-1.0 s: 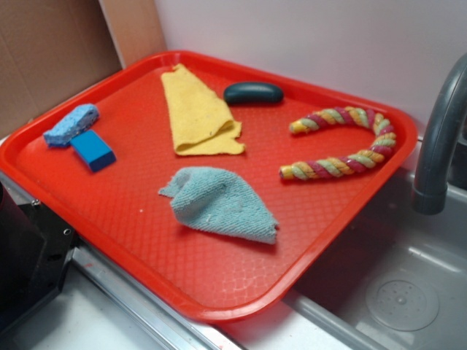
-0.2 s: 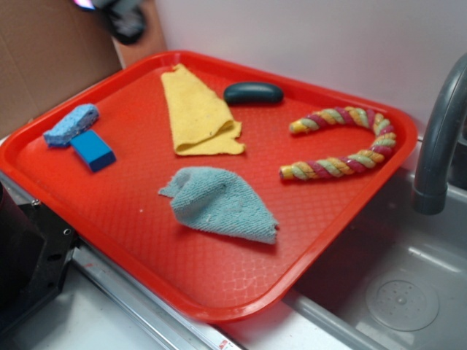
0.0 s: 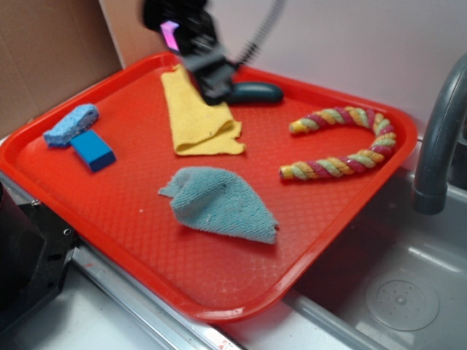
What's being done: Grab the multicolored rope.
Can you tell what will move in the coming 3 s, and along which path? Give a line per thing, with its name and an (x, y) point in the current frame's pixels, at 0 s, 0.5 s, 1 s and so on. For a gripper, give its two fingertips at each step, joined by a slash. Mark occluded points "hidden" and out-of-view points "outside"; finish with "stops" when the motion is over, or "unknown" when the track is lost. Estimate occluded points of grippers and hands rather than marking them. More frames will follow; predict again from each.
multicolored twisted rope: (344, 144) (344, 144) (344, 144) (344, 144) (344, 144) (302, 131) (193, 70)
black robot gripper: (215, 98)/(182, 52) (272, 137)/(238, 84) (293, 155)/(263, 102) (330, 188)/(301, 131) (340, 196)/(314, 142) (290, 164)/(279, 140) (189, 62)/(177, 45)

